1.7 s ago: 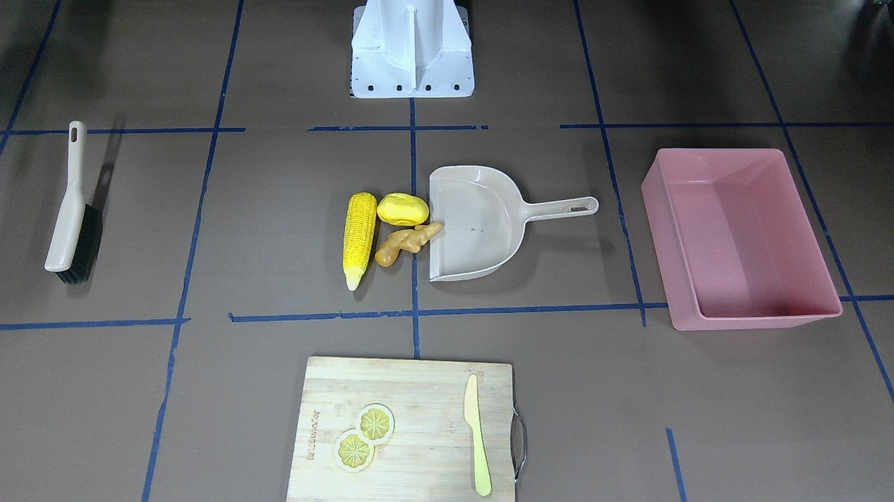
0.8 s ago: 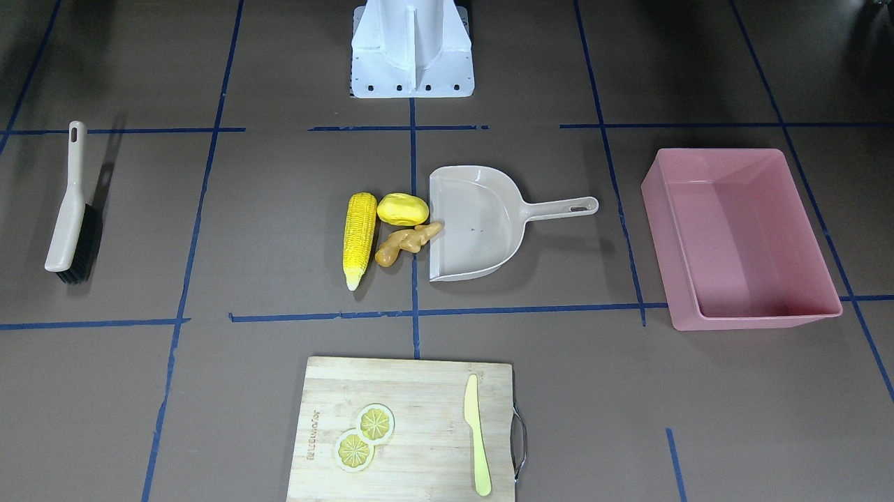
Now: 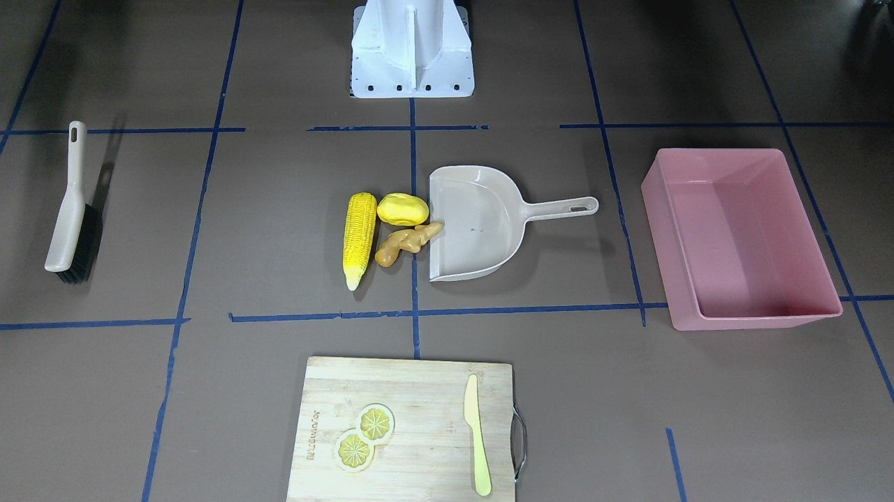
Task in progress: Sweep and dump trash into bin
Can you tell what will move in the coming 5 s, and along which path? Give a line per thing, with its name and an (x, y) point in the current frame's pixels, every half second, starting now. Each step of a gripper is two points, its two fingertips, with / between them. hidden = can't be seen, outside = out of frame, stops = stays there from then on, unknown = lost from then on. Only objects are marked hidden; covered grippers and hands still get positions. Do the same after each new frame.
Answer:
robot's left gripper: outside outside/(887, 150) outside/(886, 149) outside/(886, 149) outside/(886, 150) outside/(886, 150) outside outside/(882, 181) (814, 251)/(761, 210) (666, 263)/(624, 213) (560, 245)/(538, 199)
robot's right gripper: outside (12, 147)/outside (68, 155)/(10, 161) (86, 176)/(34, 180) (106, 177)/(56, 181) (94, 182)/(80, 183) (96, 180)/(82, 181) (102, 187)/(88, 189) stops

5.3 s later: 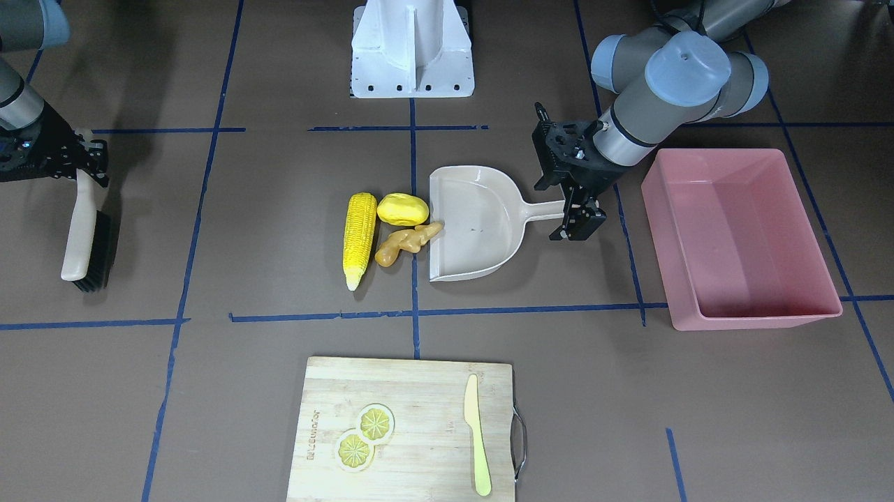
robot's left gripper: (550, 242)/(536, 197) (550, 238)/(539, 195) (542, 234)/(533, 192) (534, 234)/(527, 192) (528, 232)/(522, 195) (524, 225)/(521, 207) (528, 232)/(524, 216) (534, 236)/(531, 221) (537, 242)/(533, 227) stops

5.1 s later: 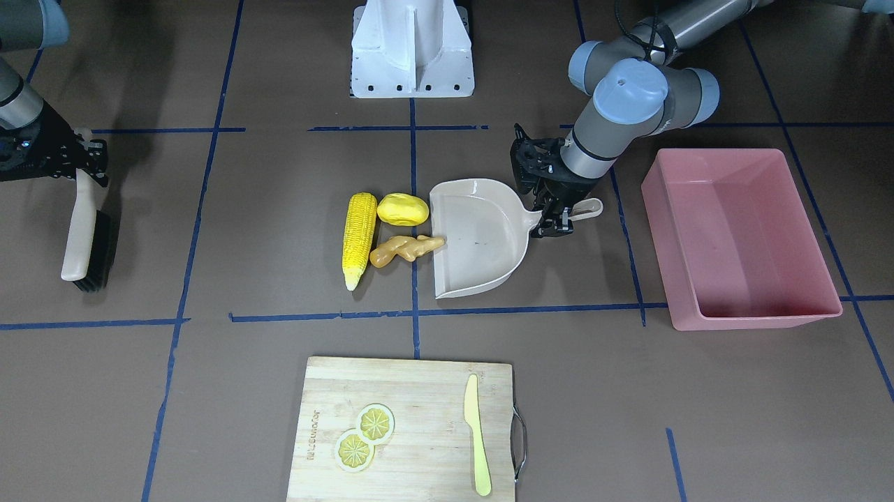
white hand brush with black bristles: (85, 226) (112, 225) (139, 225) (203, 213) (277, 198) (325, 192) (353, 194) (380, 195) (399, 194) (414, 193) (422, 190)
yellow corn cob: (359, 238) (359, 238) (359, 238) (359, 238) (359, 238) (369, 239) (388, 241) (406, 243) (426, 242) (441, 241) (446, 241)
yellow potato: (402, 209) (402, 209) (402, 209) (402, 209) (402, 209) (413, 208) (431, 206) (449, 204) (464, 202) (475, 201) (479, 202)
tan ginger root: (405, 248) (403, 246) (401, 243) (400, 243) (400, 243) (409, 245) (426, 250) (442, 254) (459, 252) (471, 251) (475, 250)
robot's right gripper: (102, 188)/(88, 190) (104, 188)/(91, 190) (147, 189)/(133, 190) (224, 177)/(211, 178) (300, 161)/(288, 162) (346, 159)/(334, 161) (373, 162)/(360, 164) (392, 163)/(380, 166) (408, 165)/(396, 167) (427, 162)/(415, 164) (435, 157)/(423, 160)

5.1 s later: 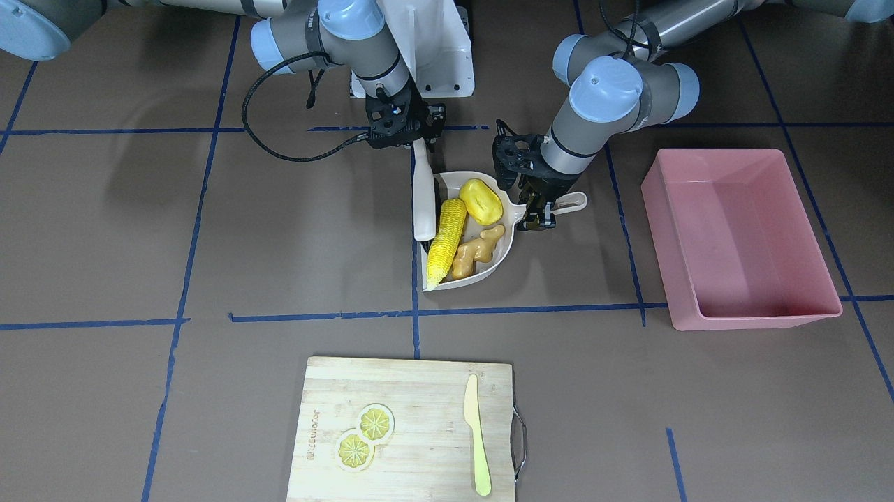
white hand brush with black bristles: (425, 190) (405, 189) (386, 188) (382, 198) (384, 212) (393, 220) (412, 215) (430, 209) (427, 208) (418, 209) (411, 208)
yellow corn cob: (447, 241) (431, 243) (414, 245) (411, 245) (411, 245) (418, 244) (439, 240) (459, 235) (457, 236) (449, 239) (443, 240)
robot's right gripper: (436, 157)/(423, 159) (424, 158)/(412, 160) (397, 153)/(384, 154) (380, 161)/(367, 161) (384, 174)/(371, 174) (403, 188)/(389, 188) (426, 187)/(413, 188) (438, 176)/(425, 179) (437, 174)/(425, 176) (424, 181)/(412, 183) (416, 177)/(403, 178)

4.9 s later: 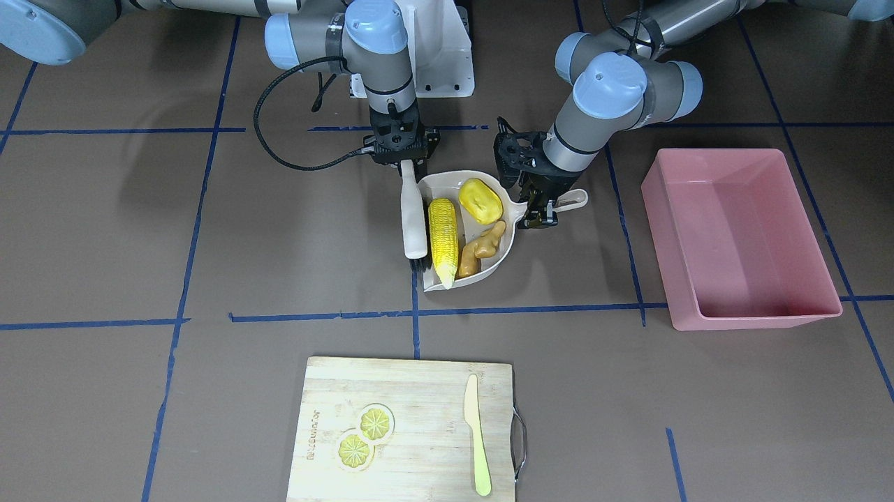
white hand brush with black bristles: (412, 209) (408, 205) (403, 200) (396, 198) (381, 205) (366, 212) (350, 219) (347, 221) stops
white dustpan: (474, 226) (475, 223) (476, 221) (476, 219) (475, 219) (474, 218) (474, 216) (477, 217) (528, 218) (593, 219) (658, 220)
yellow corn cob: (443, 241) (443, 238) (443, 234) (443, 231) (443, 231) (447, 230) (453, 228) (458, 230) (513, 230) (581, 231) (649, 231)
yellow potato: (481, 201) (481, 199) (482, 197) (482, 195) (482, 194) (481, 192) (481, 189) (484, 189) (533, 189) (595, 187) (657, 186)
tan ginger root: (482, 248) (482, 246) (482, 244) (482, 242) (483, 242) (485, 239) (489, 236) (493, 237) (548, 238) (616, 239) (685, 240)
robot's left gripper: (518, 234)/(515, 220) (517, 232)/(514, 217) (521, 232)/(518, 218) (521, 229)/(517, 215) (522, 229)/(518, 214) (521, 221)/(516, 207) (524, 221)/(519, 206) (531, 222)/(525, 207) (580, 221)/(572, 204) (642, 213)/(632, 197) (716, 214)/(704, 197)
robot's right gripper: (418, 180)/(405, 181) (413, 174)/(400, 176) (411, 170)/(398, 172) (400, 166)/(387, 168) (379, 176)/(366, 178) (364, 185)/(351, 186) (355, 190)/(342, 190) stops

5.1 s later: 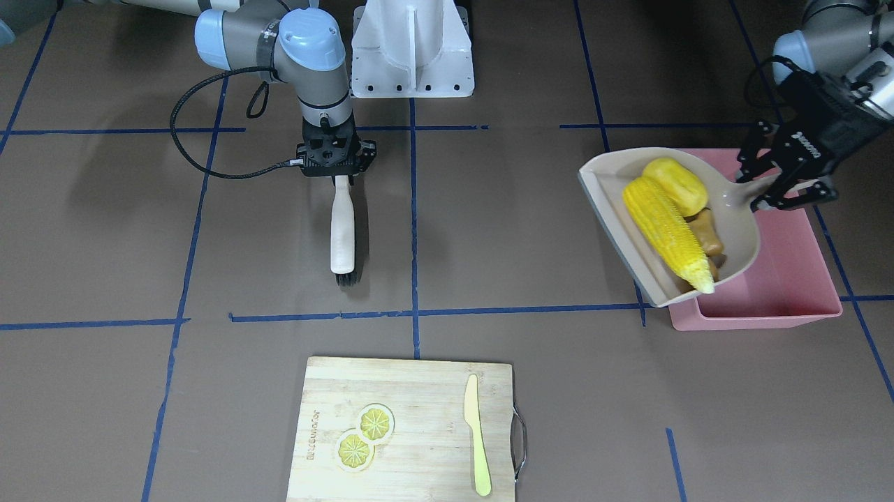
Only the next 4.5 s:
white dustpan: (676, 220) (735, 238) (794, 255) (842, 270) (856, 273) (869, 276) (874, 272) (879, 269) (864, 267) (844, 265)
yellow corn cob: (668, 231) (726, 246) (783, 261) (827, 272) (821, 271) (814, 271) (755, 262) (695, 253) (682, 251) (682, 251)
yellow potato: (675, 185) (736, 203) (797, 220) (847, 234) (856, 237) (865, 241) (804, 237) (744, 232) (731, 220) (732, 206)
tan ginger root: (704, 240) (768, 255) (833, 271) (882, 283) (877, 282) (872, 282) (804, 289) (737, 295) (722, 297) (722, 297)
robot's left gripper: (738, 217)/(725, 201) (816, 232)/(799, 217) (891, 252)/(872, 237) outside outside outside outside outside outside outside

